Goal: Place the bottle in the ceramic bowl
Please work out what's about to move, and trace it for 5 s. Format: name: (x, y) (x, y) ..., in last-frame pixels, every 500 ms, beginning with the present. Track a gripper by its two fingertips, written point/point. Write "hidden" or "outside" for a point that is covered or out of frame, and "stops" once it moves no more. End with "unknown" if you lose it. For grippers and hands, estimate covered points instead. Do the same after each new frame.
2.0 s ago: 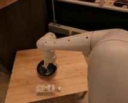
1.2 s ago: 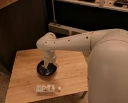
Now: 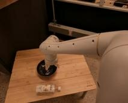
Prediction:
robot's right gripper: (46, 68)/(58, 66) (45, 69)/(57, 66) (45, 70)/(55, 64) (47, 74)/(54, 63) (49, 76)/(54, 63) (67, 74)/(69, 61) (81, 72)/(82, 60) (76, 76)/(76, 63) (55, 81)/(55, 67) (40, 92)/(40, 77) (42, 93)/(43, 78)

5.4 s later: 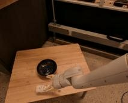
clear plastic bottle with white label: (48, 89) (48, 89) (48, 89) (48, 89) (48, 89) (48, 89) (48, 89) (48, 88) (48, 87) (47, 81) (46, 74)
robot's right gripper: (45, 91)/(46, 76) (46, 90)/(47, 76) (51, 90)/(52, 77) (53, 92)/(54, 79) (51, 92)/(52, 79) (50, 93)/(51, 80) (50, 93)/(50, 81) (50, 93)/(51, 82) (50, 88)/(50, 86) (51, 83)/(51, 82) (51, 71)/(51, 70)

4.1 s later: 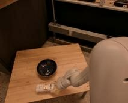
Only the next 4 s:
clear plastic bottle with white label: (48, 87) (47, 80) (46, 72) (46, 68) (46, 70) (47, 68) (48, 68) (48, 67) (48, 67)
robot's right gripper: (51, 87)/(51, 86) (51, 82)/(51, 81) (51, 69)/(51, 68) (49, 66)/(49, 65) (49, 68)/(49, 67) (49, 68)/(49, 65) (49, 71)/(51, 61) (49, 73)/(53, 60) (48, 70)/(55, 58)

